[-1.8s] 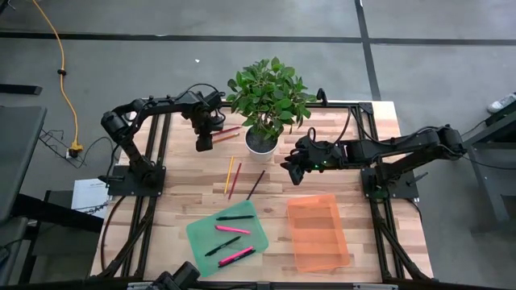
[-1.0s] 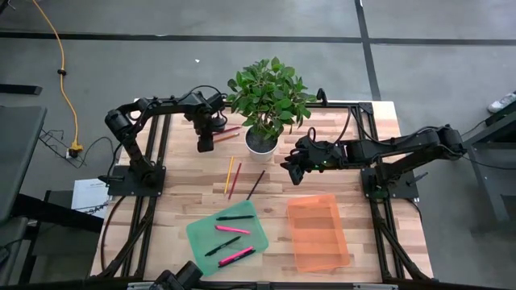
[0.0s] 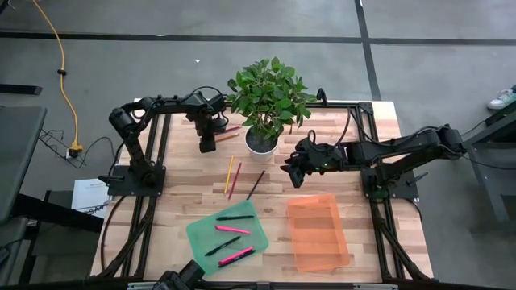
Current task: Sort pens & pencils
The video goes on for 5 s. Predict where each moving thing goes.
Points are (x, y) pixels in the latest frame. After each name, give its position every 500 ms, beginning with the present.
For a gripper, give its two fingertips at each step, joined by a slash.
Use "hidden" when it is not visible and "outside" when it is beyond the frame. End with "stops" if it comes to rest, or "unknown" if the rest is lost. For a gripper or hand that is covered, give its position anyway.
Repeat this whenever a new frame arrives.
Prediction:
orange pencil: (222, 139) (222, 139) (222, 139) (222, 139) (222, 138) (222, 139) (221, 140) (220, 142) (216, 142) (212, 142) (211, 157)
robot's left gripper: (210, 143)/(210, 145) (210, 143)/(210, 145) (211, 140)/(211, 142) (211, 140)/(211, 142) (211, 141)/(211, 143) (211, 141)/(211, 142) (210, 142)/(210, 143) (209, 143)/(209, 143) (204, 143)/(204, 143) (200, 144)/(200, 144) (197, 158)/(197, 158)

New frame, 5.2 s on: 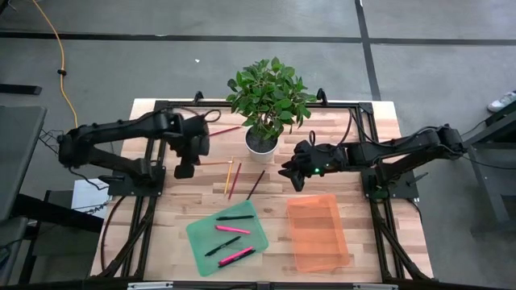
orange pencil: (211, 164) (224, 169) (237, 174) (240, 176) (247, 181) (250, 183) (250, 183) (250, 183) (250, 183) (253, 184) (258, 187)
robot's left gripper: (199, 164)/(199, 164) (214, 172)/(214, 172) (230, 177)/(230, 177) (237, 180)/(237, 180) (244, 187)/(244, 187) (245, 188)/(245, 188) (245, 188)/(245, 188) (245, 188)/(245, 188) (245, 188)/(245, 188) (245, 188)/(245, 188) (237, 185)/(237, 185)
robot's right gripper: (278, 172)/(281, 167) (272, 175)/(274, 169) (257, 184)/(258, 178) (256, 184)/(257, 176) (255, 182)/(256, 173) (254, 181)/(255, 173) (254, 180)/(255, 174) (254, 179)/(254, 175) (254, 179)/(254, 178) (254, 178)/(254, 178) (258, 186)/(258, 186)

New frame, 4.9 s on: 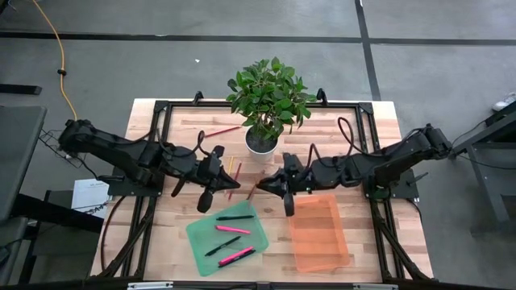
orange pencil: (256, 186) (268, 191) (283, 203) (299, 216) (315, 230) (313, 232) (306, 233) (299, 234) stops
robot's left gripper: (240, 187)/(240, 187) (229, 176)/(229, 176) (228, 176)/(228, 176) (227, 176)/(227, 176) (227, 176)/(227, 176) (227, 176)/(227, 176) (214, 169)/(214, 169) (214, 162)/(214, 162) (219, 166)/(219, 166) (219, 156)/(219, 156) (218, 138)/(218, 138)
robot's right gripper: (256, 185)/(256, 184) (267, 189)/(267, 189) (290, 194)/(290, 194) (309, 212)/(309, 212) (314, 225)/(314, 225) (314, 227)/(317, 224) (308, 212)/(312, 208) (287, 190)/(290, 186) (286, 177)/(289, 173) (296, 163)/(299, 159) (301, 153)/(304, 149)

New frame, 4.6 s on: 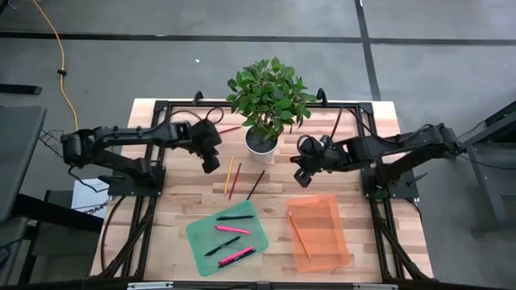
robot's left gripper: (218, 153)/(218, 153) (217, 133)/(217, 133) (214, 132)/(214, 133) (216, 128)/(216, 128) (217, 132)/(217, 132) (216, 129)/(216, 133) (214, 130)/(215, 134) stops
robot's right gripper: (296, 162)/(299, 157) (303, 151)/(306, 147) (310, 151)/(314, 147) stops

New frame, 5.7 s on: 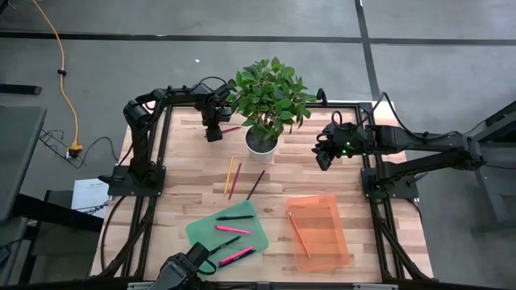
red pencil: (223, 131) (222, 130) (222, 131) (217, 131) (212, 131) (202, 132) (196, 146) (213, 164) (235, 182) (250, 193) (252, 194)
robot's left gripper: (213, 132)/(214, 136) (214, 134)/(214, 134) (212, 135)/(212, 136) (209, 133)/(209, 133) (204, 132)/(204, 132) (190, 134)/(190, 134) (181, 151)/(182, 152) (198, 169)/(198, 169) (226, 192)/(226, 193) (245, 200)/(245, 200) (247, 201)/(247, 201)
robot's right gripper: (312, 150)/(315, 146) (312, 150)/(315, 146) (312, 150)/(315, 146) (312, 150)/(315, 146) (310, 149)/(313, 145) (307, 149)/(310, 146) (300, 156)/(302, 153) (274, 184)/(275, 181) (260, 191)/(260, 186) stops

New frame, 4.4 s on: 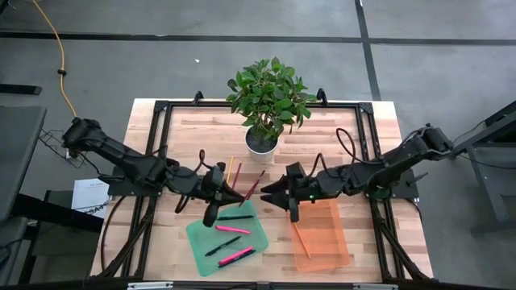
red pencil: (250, 193) (252, 194) (255, 195) (257, 197) (257, 197) (257, 197) (265, 193) (292, 190) (311, 213) (316, 225) (320, 234)
robot's left gripper: (244, 200)/(244, 200) (247, 200)/(247, 200) (250, 202)/(250, 202) (252, 206)/(252, 206) (252, 206)/(252, 206) (250, 207)/(250, 207) (239, 192)/(239, 192) (231, 187)/(231, 187) stops
robot's right gripper: (260, 197)/(260, 190) (259, 194)/(260, 187) (258, 195)/(258, 188) (257, 196)/(257, 189) (257, 194)/(257, 191) (257, 192)/(257, 191) (264, 188)/(264, 188) (291, 183)/(291, 183) (308, 208)/(308, 207) (314, 227)/(314, 227) (317, 229)/(317, 229)

